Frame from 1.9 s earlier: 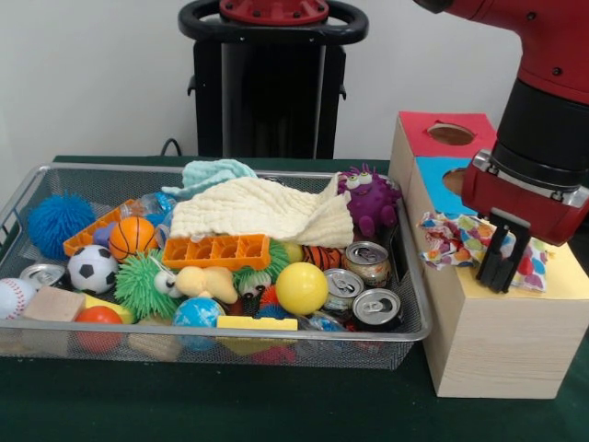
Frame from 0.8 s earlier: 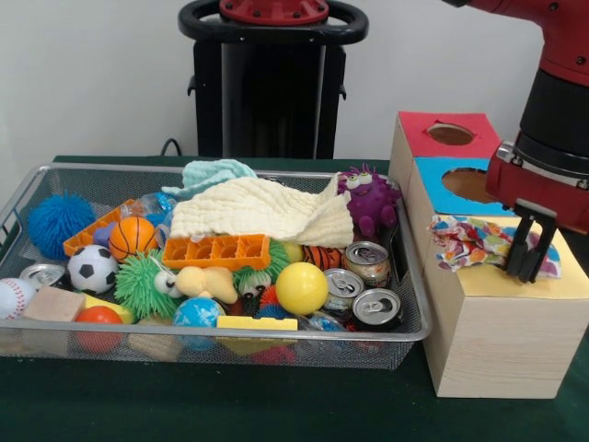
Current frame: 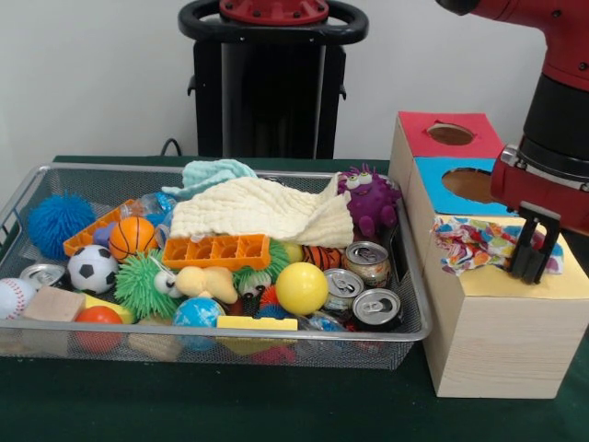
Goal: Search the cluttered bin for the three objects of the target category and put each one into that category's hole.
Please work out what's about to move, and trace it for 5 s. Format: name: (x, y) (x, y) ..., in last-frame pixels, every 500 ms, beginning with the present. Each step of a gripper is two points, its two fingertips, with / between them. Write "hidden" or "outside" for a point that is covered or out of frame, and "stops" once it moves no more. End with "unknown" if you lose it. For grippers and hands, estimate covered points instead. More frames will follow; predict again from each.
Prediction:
gripper: (513, 275)/(513, 275) (514, 271)/(514, 271) (531, 240)/(531, 240) (544, 228)/(544, 228) (544, 227)/(544, 227) (541, 220)/(541, 220) (536, 194)/(536, 194) (527, 188)/(527, 188) (515, 199)/(515, 199) (498, 222)/(498, 222) (490, 239)/(490, 239)

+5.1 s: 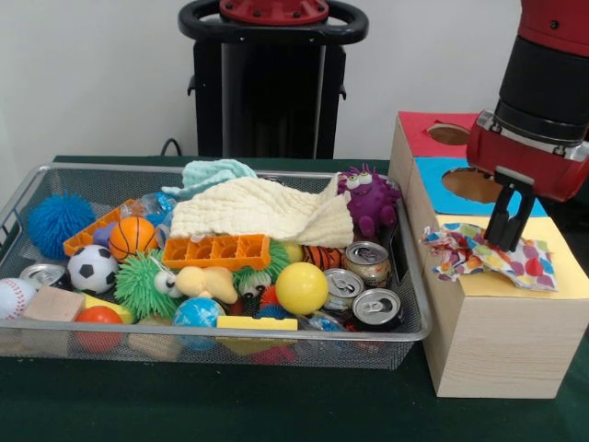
crumpled polka-dot paper: (492, 255) (494, 254) (497, 252) (506, 250) (514, 249) (510, 251) (498, 256) (498, 259) (500, 254) stops
gripper: (489, 242)/(489, 242) (491, 243)/(491, 243) (491, 246)/(491, 246) (499, 251)/(499, 251) (510, 254)/(510, 254) (504, 263)/(504, 263) (480, 281)/(480, 281) (475, 285)/(475, 285) (481, 275)/(481, 275) (498, 224)/(498, 224) (491, 209)/(491, 209)

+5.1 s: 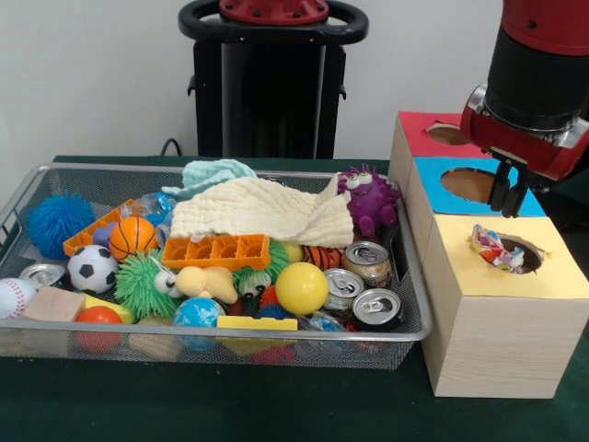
gripper: (492, 209)/(492, 209) (504, 231)/(504, 231) (519, 262)/(519, 262) (506, 270)/(506, 270) (502, 270)/(502, 270) (502, 271)/(502, 271) (501, 265)/(501, 265) (492, 231)/(492, 231) (485, 222)/(485, 222) (480, 245)/(480, 245) (481, 256)/(481, 256)

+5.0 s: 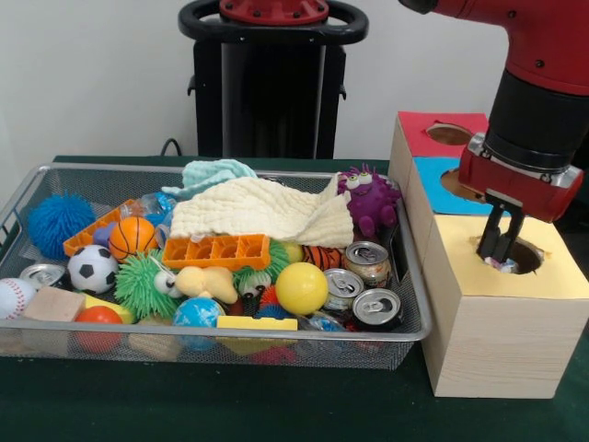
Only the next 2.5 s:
gripper: (481, 256)/(481, 256) (479, 264)/(479, 264) (475, 280)/(475, 280) (477, 285)/(477, 285) (486, 252)/(486, 252) (509, 200)/(509, 200)

